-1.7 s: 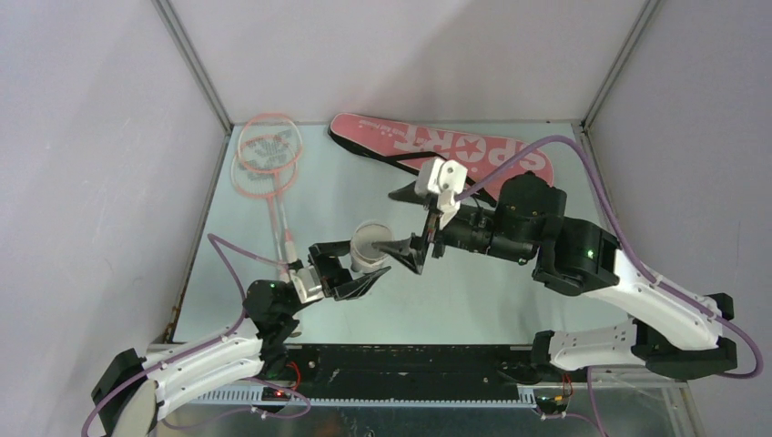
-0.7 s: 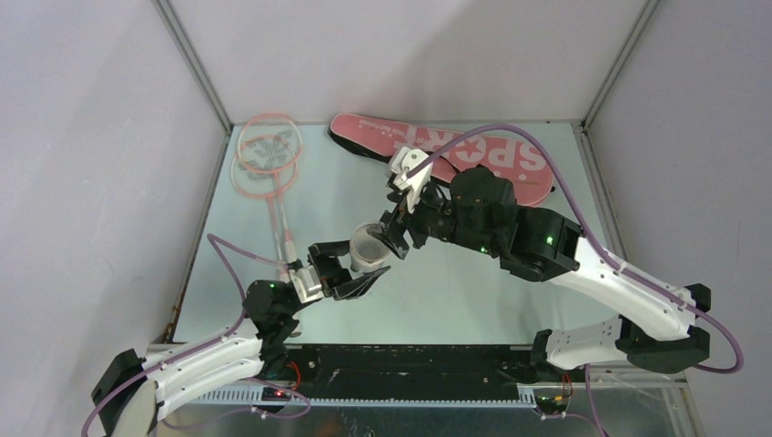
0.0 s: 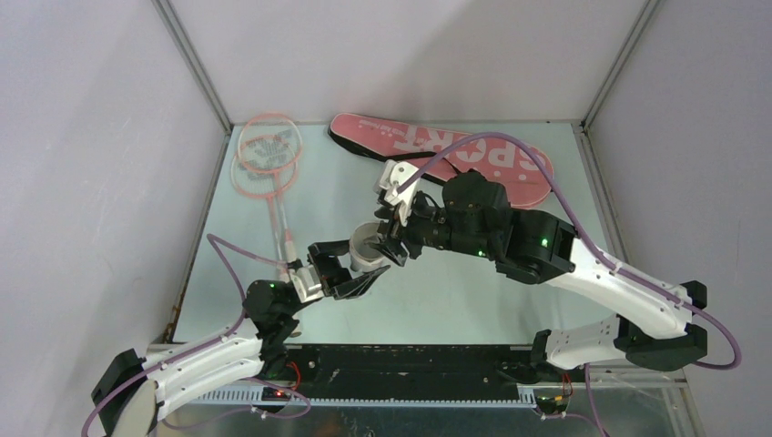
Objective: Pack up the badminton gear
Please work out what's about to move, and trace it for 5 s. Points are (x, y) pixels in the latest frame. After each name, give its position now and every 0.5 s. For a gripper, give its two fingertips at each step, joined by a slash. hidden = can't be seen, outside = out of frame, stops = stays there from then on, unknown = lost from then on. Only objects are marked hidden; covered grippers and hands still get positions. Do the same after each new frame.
robot's right gripper: (364, 239)/(375, 213) (365, 231)/(369, 221) (366, 233)/(375, 212) (372, 227)/(376, 216) (370, 228)/(373, 222) (362, 240)/(366, 228) (358, 254)/(361, 236) (367, 236)/(372, 220) (375, 218)/(386, 197) (382, 241)/(392, 206) (391, 254)/(396, 226)

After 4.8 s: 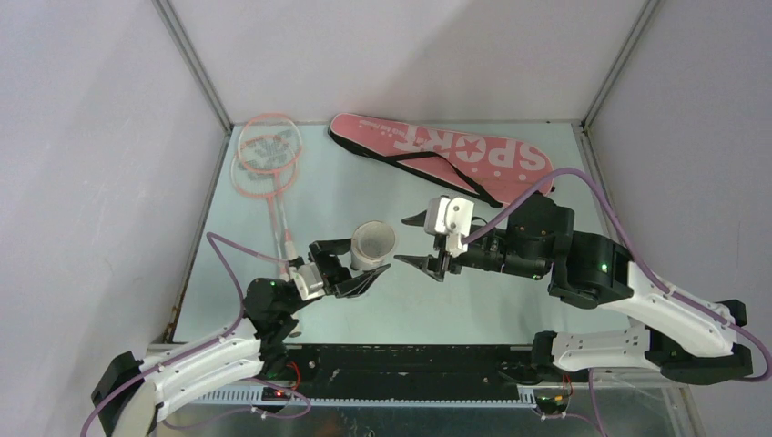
clear plastic tube lid: (374, 239) (371, 238) (369, 237) (369, 237) (368, 237) (369, 239) (368, 242) (369, 244) (370, 245) (373, 248) (377, 256)
robot's right gripper: (394, 254)/(401, 222) (382, 254)/(385, 234) (376, 261)/(378, 236) (365, 275)/(364, 237) (362, 274)/(359, 236) (362, 277)/(358, 239) (359, 271)/(356, 232) (361, 277)/(356, 241) (367, 283)/(362, 248) (375, 268)/(380, 229) (373, 253)/(376, 224)

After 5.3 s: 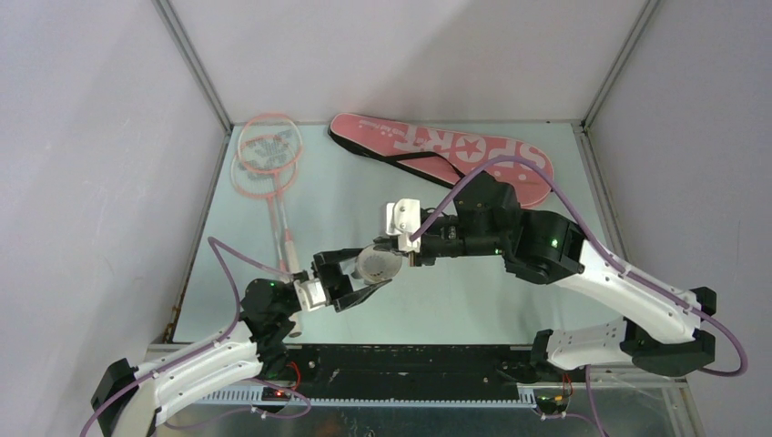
clear plastic tube lid: (379, 263) (379, 258) (380, 252) (379, 254) (379, 259) (379, 255) (379, 248) (370, 249) (364, 243) stops
robot's left gripper: (381, 249)/(391, 276) (381, 249)/(391, 276) (381, 249)/(391, 276) (380, 248)/(390, 275) (380, 248)/(390, 275) (379, 248)/(389, 275) (379, 248)/(389, 275) (375, 245)/(387, 271) (367, 240)/(381, 265) stops
robot's right gripper: (374, 246)/(374, 243) (387, 238)/(387, 235) (379, 232)/(380, 230) (382, 237)/(382, 235) (377, 244)/(382, 228) (374, 242)/(384, 216) (377, 228)/(378, 225) (373, 236)/(373, 236) (368, 221)/(368, 221) stops

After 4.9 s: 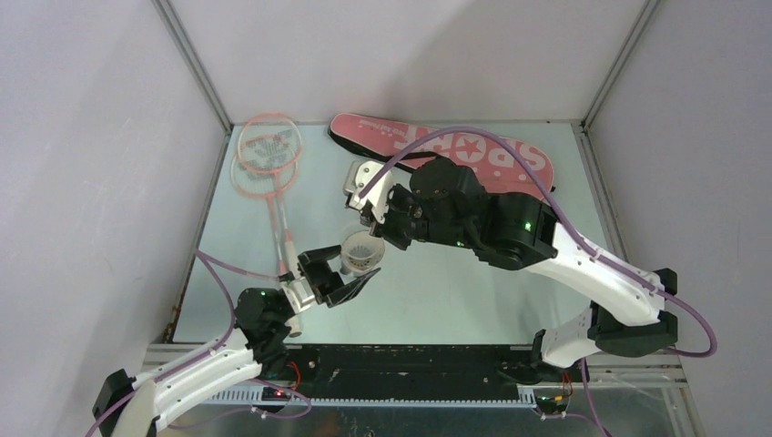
robot's right gripper: (362, 219)/(362, 219) (362, 223)/(362, 223) (360, 224)/(362, 217) (357, 231)/(366, 204) (356, 224)/(365, 201) (355, 226)/(357, 219) (357, 234)/(359, 227) (354, 243)/(356, 234) (352, 229)/(356, 216) (346, 217)/(351, 204) (346, 220)/(350, 206)

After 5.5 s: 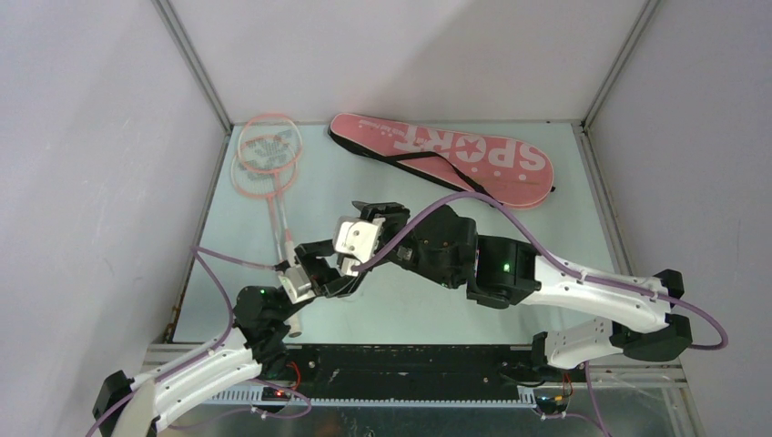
white shuttlecock tube: (350, 257) (350, 257) (351, 258) (351, 258) (351, 258) (352, 258) (353, 258) (353, 258) (357, 264) (359, 270) (360, 274)
clear plastic tube lid: (353, 234) (353, 234) (354, 237) (355, 238) (355, 238) (356, 237) (358, 236) (359, 235) (363, 246) (367, 255) (369, 261)
robot's left gripper: (362, 235)/(377, 258) (363, 235)/(377, 258) (363, 236)/(377, 260) (365, 235)/(379, 258) (365, 235)/(379, 258) (364, 235)/(378, 258) (364, 234)/(378, 258) (364, 235)/(378, 258) (366, 239)/(379, 264) (371, 248)/(382, 275) (372, 251)/(383, 277)
robot's right gripper: (347, 224)/(353, 202) (345, 222)/(353, 198) (356, 225)/(368, 189) (348, 262)/(350, 234) (345, 255)/(347, 235) (347, 251)/(349, 233) (348, 264)/(349, 239) (349, 270)/(350, 245) (363, 266)/(364, 234) (367, 260)/(367, 226) (365, 249)/(365, 249)

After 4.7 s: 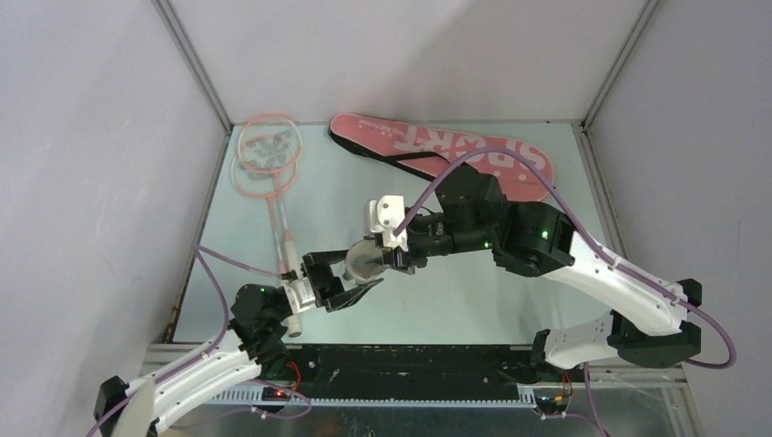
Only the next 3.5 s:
white shuttlecock tube: (359, 272) (357, 269) (348, 257) (332, 251) (336, 252) stops
clear plastic tube lid: (367, 258) (387, 247) (432, 208) (439, 260) (429, 266) (422, 268) stops
robot's left gripper: (372, 249)/(382, 276) (372, 250)/(383, 277) (357, 236)/(373, 259) (322, 214)/(342, 223) (330, 215)/(349, 226) stops
robot's right gripper: (366, 262)/(364, 239) (371, 238)/(371, 237) (444, 183)/(445, 183) (443, 257)/(447, 257) (418, 272)/(435, 259) (414, 273)/(422, 265) (417, 278)/(422, 273) (422, 269)/(422, 269)

